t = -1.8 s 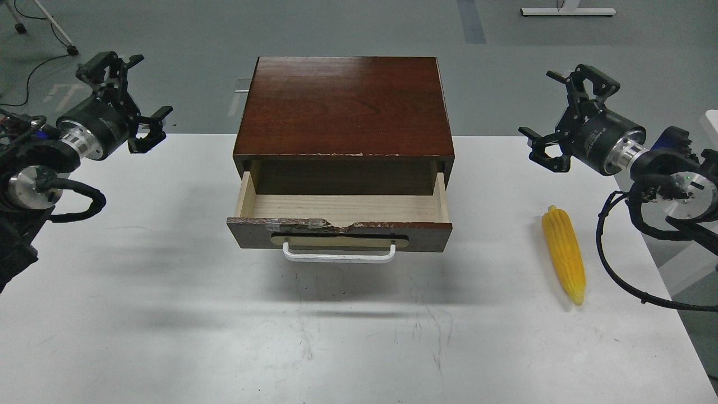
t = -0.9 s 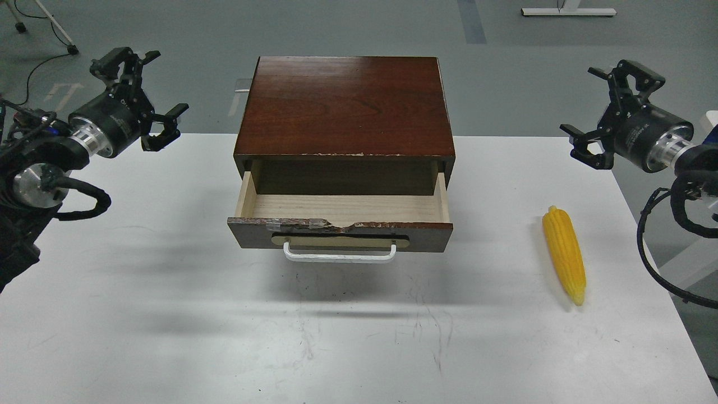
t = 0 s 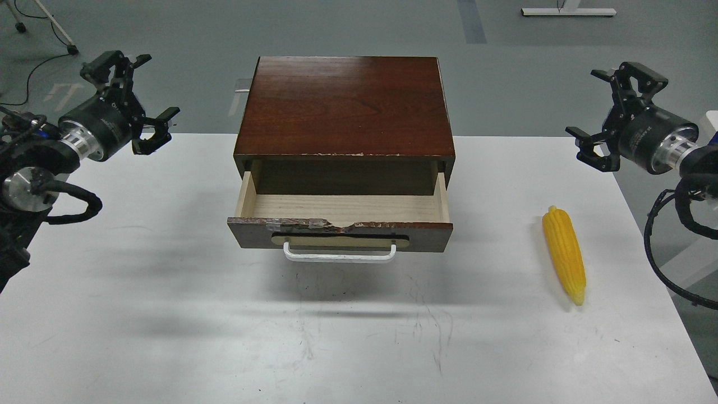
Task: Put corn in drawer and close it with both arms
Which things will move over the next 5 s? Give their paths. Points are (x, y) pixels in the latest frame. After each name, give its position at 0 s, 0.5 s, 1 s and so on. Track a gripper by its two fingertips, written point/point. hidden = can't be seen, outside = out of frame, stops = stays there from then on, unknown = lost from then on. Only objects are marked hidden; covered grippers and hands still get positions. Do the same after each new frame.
yellow corn cob: (563, 254) (563, 254) (563, 254) (563, 254) (568, 230) (452, 59) (377, 94) (334, 183) (342, 204) (344, 209) (344, 210)
robot's left gripper: (139, 48)/(169, 96) (139, 64)/(168, 111) (141, 75)/(169, 120) (139, 84)/(166, 129) (139, 96)/(165, 140) (131, 94)/(157, 138) (103, 101)/(130, 145) (103, 102)/(131, 146) (108, 102)/(135, 146) (106, 99)/(134, 143) (98, 84)/(127, 129)
robot's right gripper: (602, 64)/(575, 117) (602, 80)/(601, 122) (592, 171)/(631, 176) (547, 234)/(578, 238) (561, 231)/(561, 231) (503, 3)/(503, 3) (310, 154)/(310, 154) (356, 208)/(356, 153) (337, 181)/(350, 127) outside (577, 2)/(553, 58)

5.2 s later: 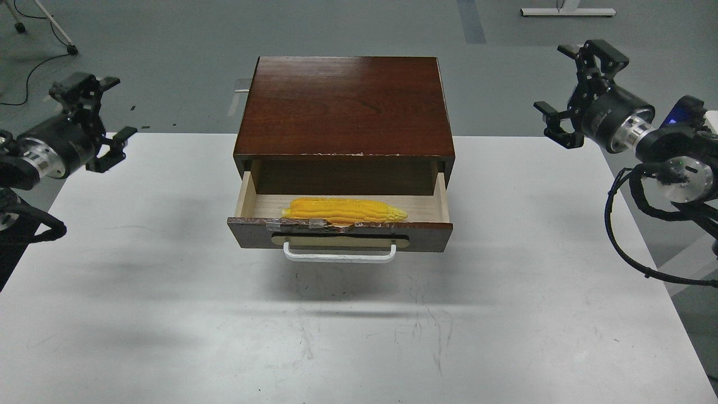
robot's left gripper: (105, 66)/(124, 113) (224, 14)/(224, 14) (339, 176)/(339, 176) (323, 265)/(323, 265) (330, 285)/(330, 285) (330, 280)/(330, 280) (325, 265)/(325, 265) (332, 260)/(332, 260) (331, 244)/(331, 244) (332, 247)/(332, 247) (320, 260)/(320, 260)
robot's right gripper: (567, 42)/(542, 93) (566, 72)/(544, 121) (575, 92)/(555, 139) (583, 74)/(558, 121) (582, 77)/(558, 123) (581, 81)/(558, 127) (581, 83)/(558, 128) (582, 88)/(559, 133) (584, 89)/(561, 134) (584, 95)/(561, 140) (583, 99)/(561, 144)

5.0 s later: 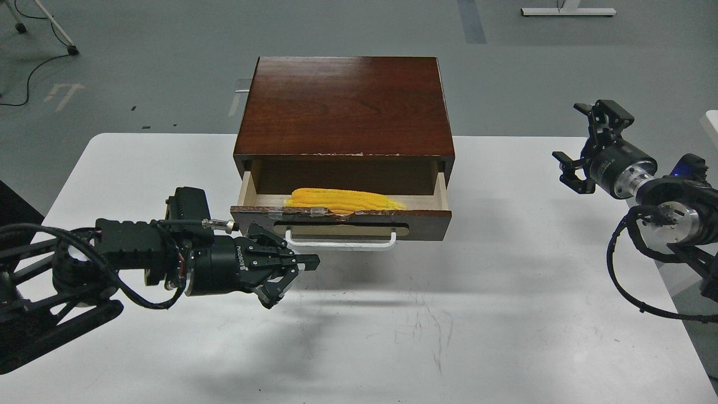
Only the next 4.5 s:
yellow corn cob: (344, 202) (345, 201) (346, 191) (346, 185) (346, 184) hidden hidden hidden hidden hidden
wooden drawer with white handle: (342, 201) (342, 200) (342, 192) (342, 185) (342, 179) (342, 170) (342, 167) stops
robot's left gripper: (319, 260)/(319, 260) (330, 257)/(330, 257) (332, 236)/(332, 236) (329, 222)/(329, 222) (333, 226)/(333, 226) (328, 206)/(328, 206) (330, 191)/(330, 191) (353, 199)/(336, 174) (320, 46)/(310, 69) (169, 99)/(187, 143)
robot's right gripper: (583, 99)/(561, 144) (584, 102)/(562, 146) (592, 103)/(569, 147) (583, 106)/(561, 149) (584, 108)/(563, 151) (584, 108)/(562, 151) (586, 109)/(564, 152) (588, 113)/(567, 156) (590, 107)/(568, 150) (570, 66)/(537, 109)

